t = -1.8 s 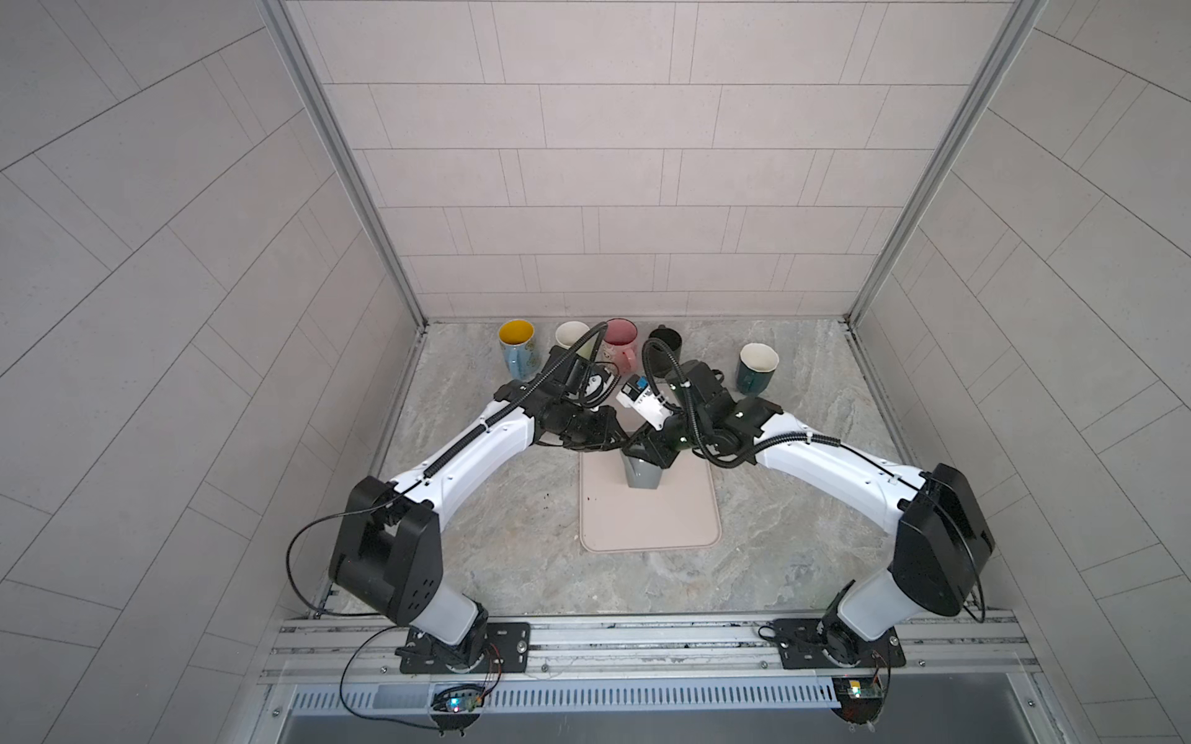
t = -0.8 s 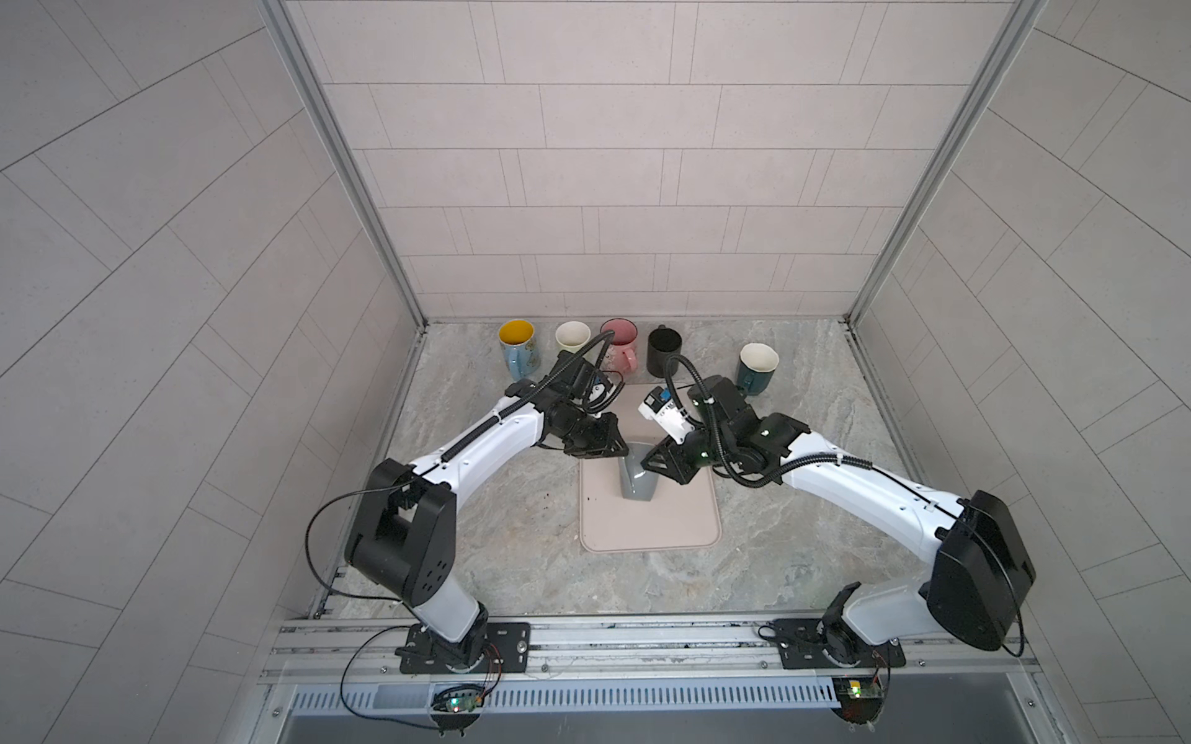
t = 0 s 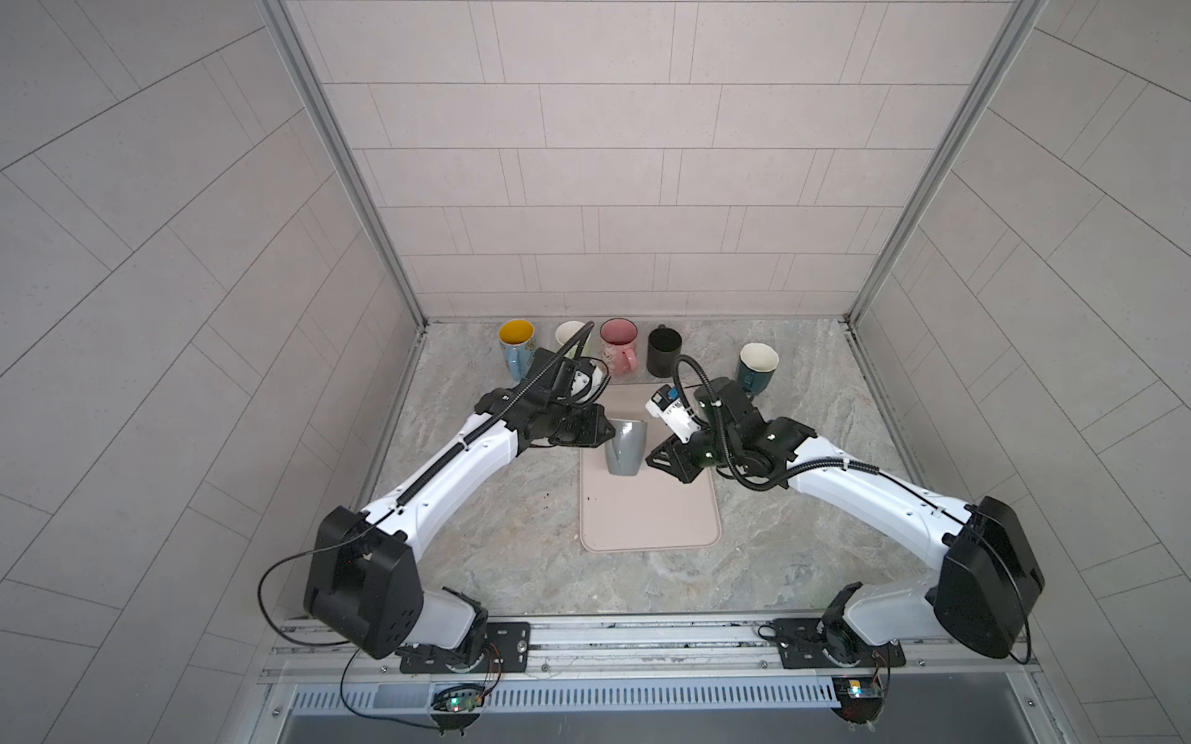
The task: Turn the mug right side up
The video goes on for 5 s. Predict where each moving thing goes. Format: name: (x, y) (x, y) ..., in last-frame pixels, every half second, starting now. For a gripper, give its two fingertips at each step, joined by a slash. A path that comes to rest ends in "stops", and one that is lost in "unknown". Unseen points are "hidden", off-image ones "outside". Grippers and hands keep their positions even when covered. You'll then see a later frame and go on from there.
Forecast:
grey mug: (625, 446) (591, 431) (556, 423) (539, 419) (536, 417) (538, 415) (547, 417) (553, 434) (554, 458) stops
left gripper: (614, 437)/(614, 430) (583, 429)/(582, 420) (558, 422)/(551, 417) (550, 416)/(539, 414) (551, 416)/(538, 413) (551, 417)/(539, 411) (554, 411)/(544, 407) (561, 418)/(555, 398) (565, 438)/(563, 394) (556, 441)/(553, 405) (559, 449)/(559, 429)
right gripper: (646, 461)/(653, 452) (649, 463)/(655, 454) (649, 463)/(655, 454) (651, 462)/(657, 452) (653, 463)/(658, 454) (653, 465)/(659, 455) (654, 464)/(660, 455) (650, 458)/(658, 448) (632, 453)/(644, 441) (601, 443)/(613, 432) (578, 433)/(588, 421)

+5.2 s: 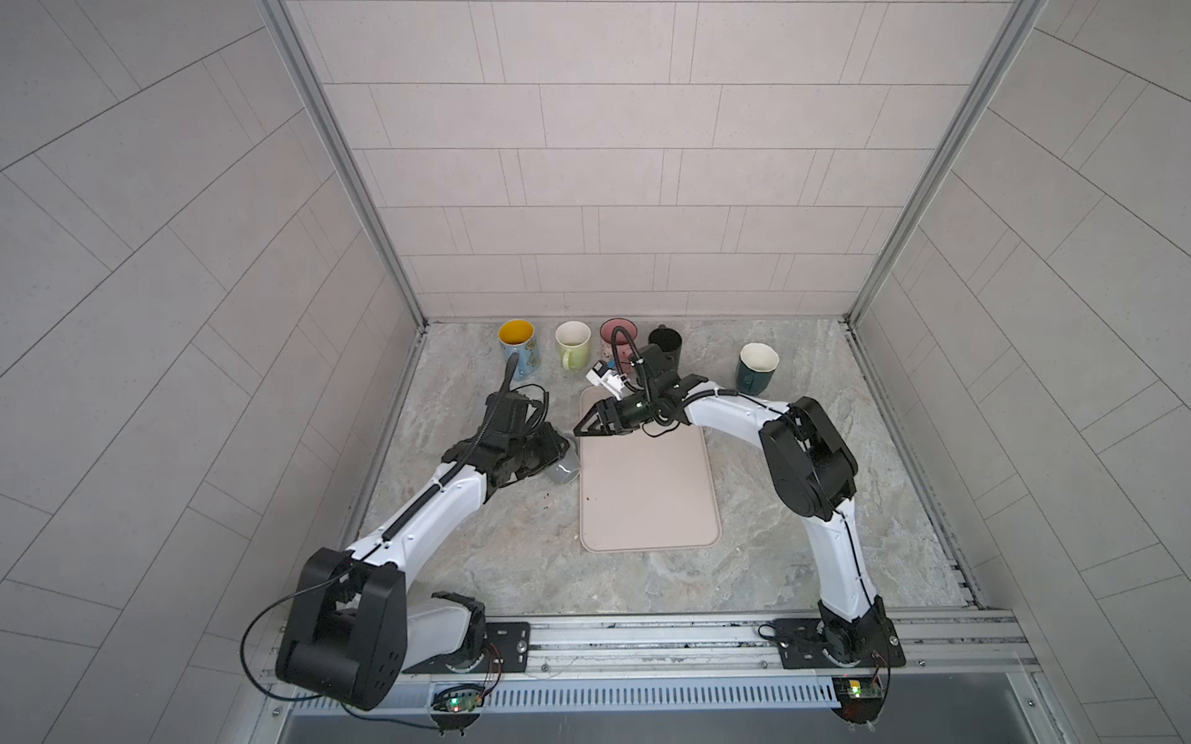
left gripper: (564, 456)/(566, 441) (551, 463)/(551, 450) (545, 466)/(547, 455) (544, 457)/(544, 446) (537, 455)/(537, 444) (524, 452)/(524, 441) (514, 450)/(514, 439) stops
right gripper: (573, 433)/(583, 422) (555, 454)/(564, 443) (555, 452)/(561, 441) (558, 452)/(563, 439) (555, 448)/(558, 434) (550, 453)/(548, 434) (543, 457)/(538, 434) (536, 459)/(530, 437) (540, 463)/(533, 441) (543, 465)/(536, 443) (555, 469)/(547, 446)

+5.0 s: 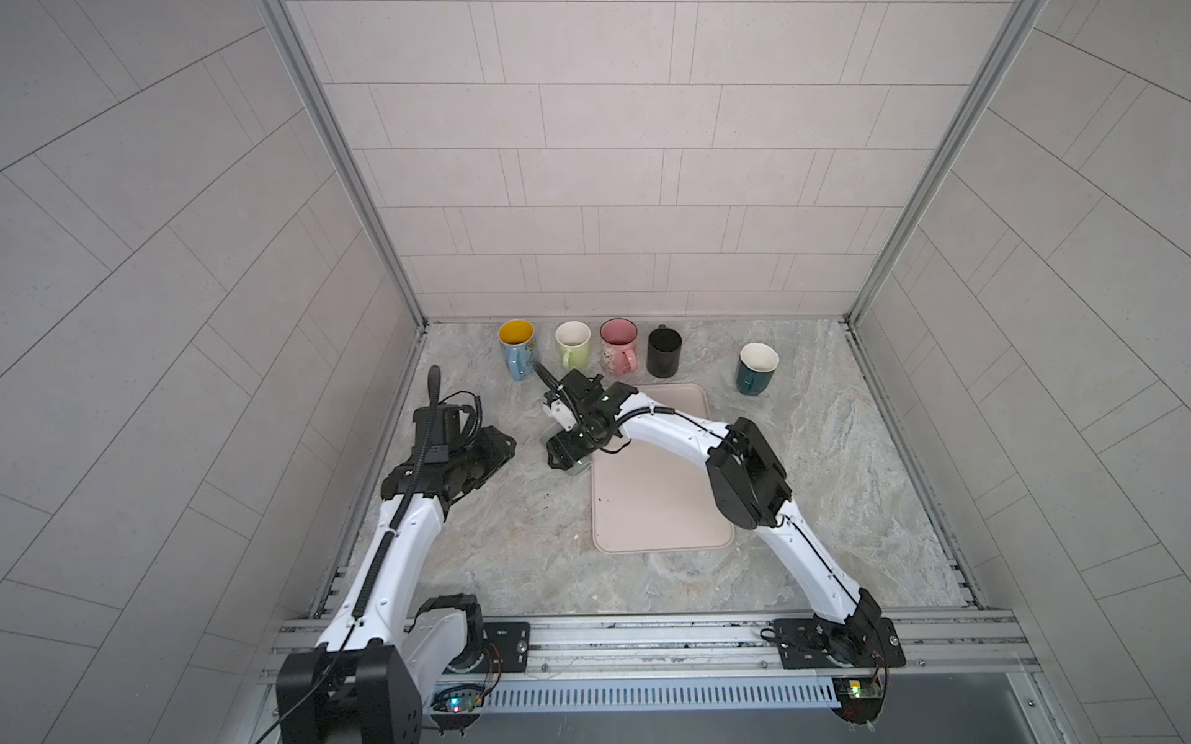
grey mug: (568, 441) (577, 424) (560, 423) (547, 435) (547, 439) (547, 443) (549, 447) stops
right gripper: (555, 469)/(547, 446) (579, 456)/(558, 437) (565, 462)/(538, 440) (556, 478)/(528, 454) (553, 482)/(527, 456) (551, 487)/(525, 461) (552, 492)/(526, 466) (548, 506)/(522, 477) (558, 519)/(531, 490) (579, 522)/(553, 491) (654, 490)/(639, 457)

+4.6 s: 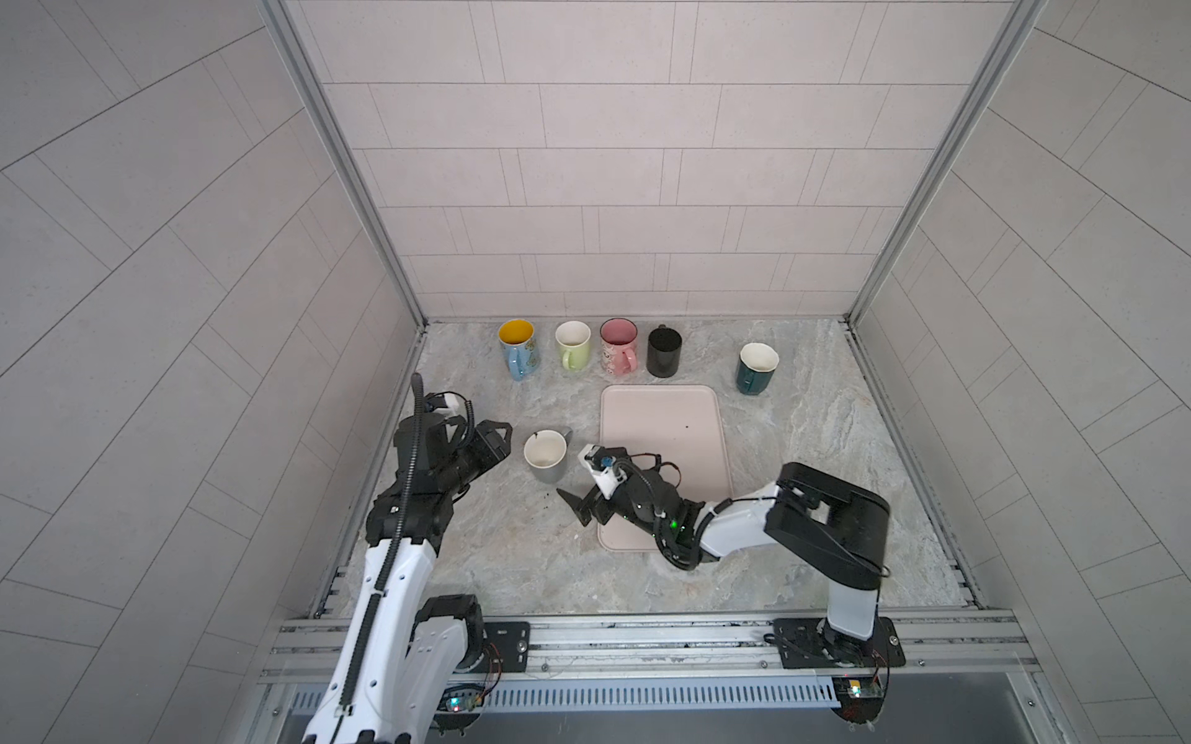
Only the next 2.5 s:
left gripper: (508, 446)/(510, 426) (497, 438)/(490, 423) (486, 429)/(471, 421) (499, 429)/(481, 423) (508, 433)/(490, 426) (510, 432)/(491, 424)
right gripper: (584, 523)/(558, 491) (671, 481)/(659, 449) (759, 440)/(760, 406) (777, 436)/(779, 404) (766, 447)/(768, 417) (763, 456)/(765, 424)

